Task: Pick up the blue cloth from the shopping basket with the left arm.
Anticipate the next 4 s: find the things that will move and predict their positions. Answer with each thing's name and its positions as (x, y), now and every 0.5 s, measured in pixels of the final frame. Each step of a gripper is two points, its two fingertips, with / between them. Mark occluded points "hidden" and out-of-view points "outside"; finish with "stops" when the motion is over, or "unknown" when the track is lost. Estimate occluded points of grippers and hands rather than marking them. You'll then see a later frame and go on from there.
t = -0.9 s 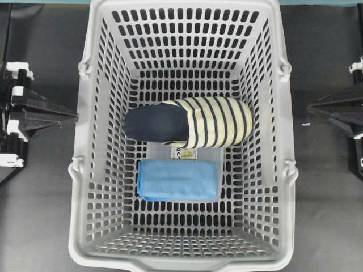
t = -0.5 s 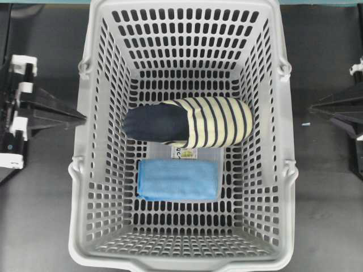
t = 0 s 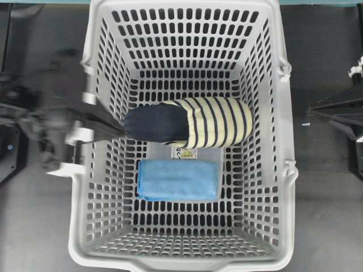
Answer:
blue cloth: (178, 180) (178, 180) (178, 180) (178, 180) (177, 176) (175, 169) (173, 169) (171, 162) (170, 137)
robot's left gripper: (145, 131)/(144, 136) (197, 140)/(194, 185) (203, 156)/(199, 196) (194, 169)/(192, 187) (203, 175)/(202, 184) (198, 166)/(196, 179) (195, 166)/(193, 179) (195, 155)/(194, 168) (194, 134)/(193, 146)
robot's right gripper: (325, 110)/(324, 101) (327, 109)/(326, 100) (331, 107)/(330, 98) (332, 107)/(331, 98) (332, 107)/(331, 98) (337, 106)/(335, 97) (337, 107)/(336, 98) (337, 107)/(336, 98) (341, 105)/(340, 96)

